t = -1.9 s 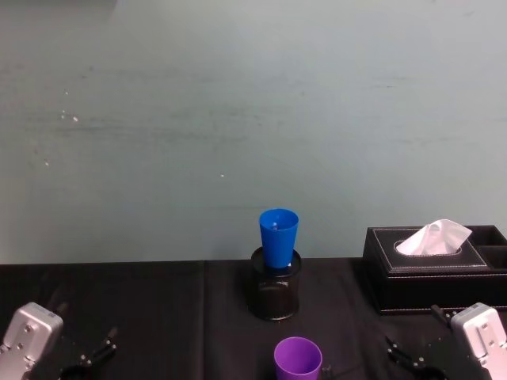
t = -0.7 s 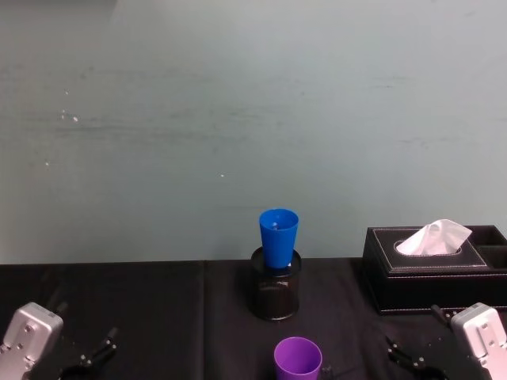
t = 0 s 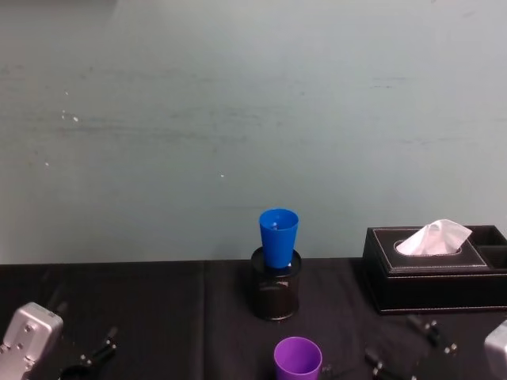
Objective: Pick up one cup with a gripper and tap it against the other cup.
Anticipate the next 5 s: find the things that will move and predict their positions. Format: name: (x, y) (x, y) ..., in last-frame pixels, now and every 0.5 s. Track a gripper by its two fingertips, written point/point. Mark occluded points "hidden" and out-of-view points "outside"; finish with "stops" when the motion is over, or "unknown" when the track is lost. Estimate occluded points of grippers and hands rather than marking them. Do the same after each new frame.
purple plastic cup: (297, 368) (297, 368) (297, 368) (296, 366) (294, 364) (293, 363) (292, 365) (292, 346) (292, 327) (290, 309) (287, 301)
robot's right gripper: (365, 355)/(405, 321) outside/(352, 362) outside/(327, 361) outside/(308, 348) (276, 377)/(303, 339) (275, 376)/(301, 339) (277, 371)/(298, 343) (278, 368)/(298, 340) (279, 334)/(300, 308) (275, 306)/(296, 280) (271, 302)/(292, 275)

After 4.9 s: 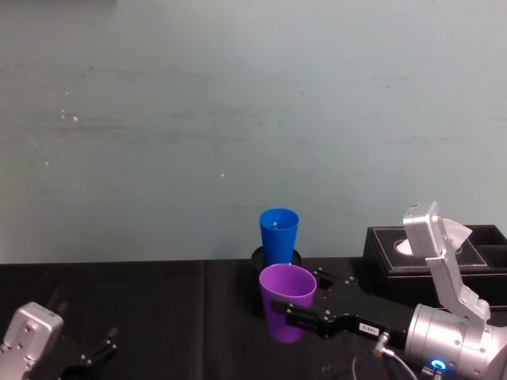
purple plastic cup: (287, 301) (287, 301) (287, 301) (287, 301) (287, 301) (287, 301) (287, 301) (287, 301) (289, 299) (286, 284) (284, 271)
robot's right gripper: (271, 302)/(292, 275) (272, 301)/(293, 275) (272, 301)/(293, 275) (272, 301)/(293, 275) (272, 301)/(293, 275) (272, 301)/(293, 275) (272, 301)/(293, 275) (272, 301)/(293, 275) (275, 302)/(295, 278) (271, 279)/(292, 259) (269, 269)/(291, 251)

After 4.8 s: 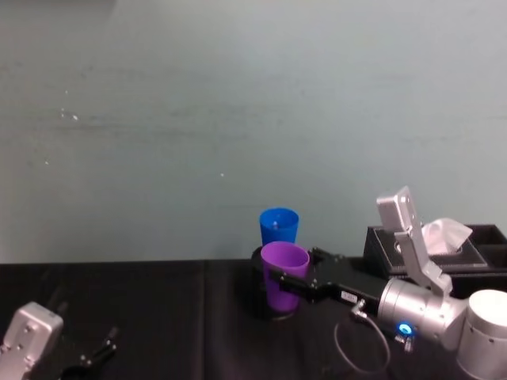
purple plastic cup: (284, 275) (284, 264) (285, 254) (284, 245) (282, 237) stops
robot's right gripper: (269, 271)/(291, 253) (270, 261)/(292, 243) (272, 248)/(293, 232) (270, 235)/(291, 221) stops

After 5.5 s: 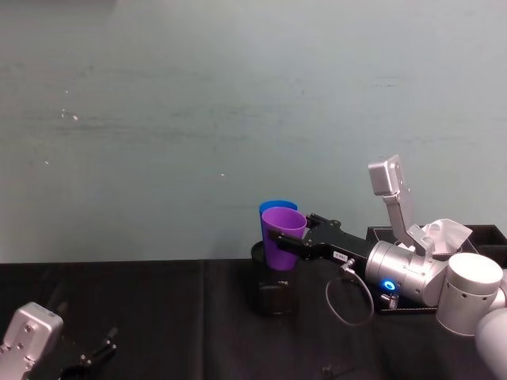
purple plastic cup: (282, 237) (283, 234) (277, 250) (279, 279) (286, 320) (289, 350) (288, 363) (288, 368) (288, 369) stops
robot's right gripper: (269, 232)/(290, 217) (269, 229)/(291, 214) (262, 248)/(282, 230) (266, 274)/(285, 252) (274, 325)/(291, 297) (276, 356)/(292, 326) (276, 369)/(292, 340) (276, 375)/(291, 346) (276, 378)/(291, 349) outside/(293, 347) outside/(295, 345)

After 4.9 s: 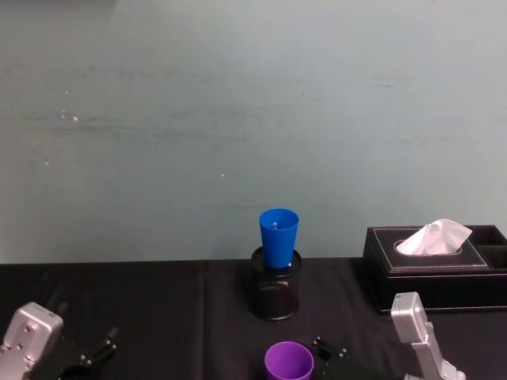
robot's right gripper: outside/(295, 345) outside/(296, 340) (293, 335)/(322, 301) (312, 296)/(349, 271) (336, 293)/(378, 280) (337, 305)/(379, 293) stops

